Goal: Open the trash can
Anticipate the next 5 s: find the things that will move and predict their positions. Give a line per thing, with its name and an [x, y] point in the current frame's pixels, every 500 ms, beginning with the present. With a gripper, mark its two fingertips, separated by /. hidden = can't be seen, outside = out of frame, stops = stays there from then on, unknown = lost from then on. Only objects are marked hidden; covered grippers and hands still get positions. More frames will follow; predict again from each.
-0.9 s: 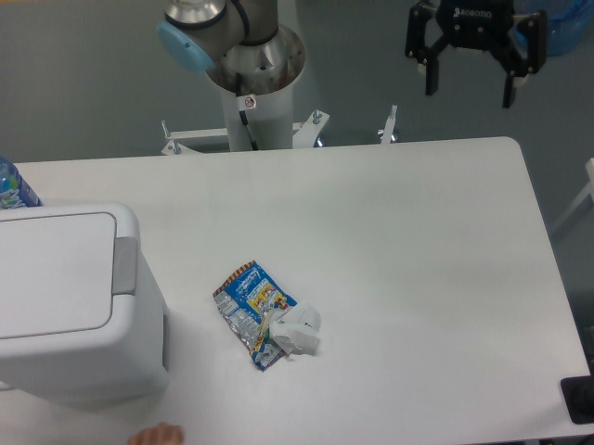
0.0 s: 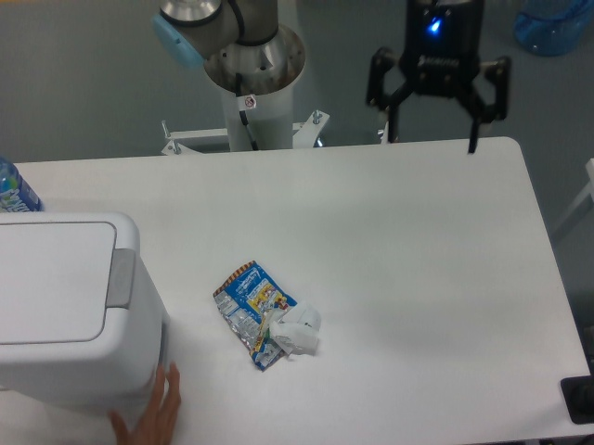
gripper: [462, 154]/[388, 144] [391, 201]/[315, 199] [283, 253]/[206, 249] [225, 270]/[150, 265] [202, 272]/[128, 267] [199, 276]/[126, 271] [200, 279]/[127, 274] [201, 281]/[129, 276] [201, 283]/[129, 277] [201, 281]/[127, 275] [288, 261]/[208, 261]

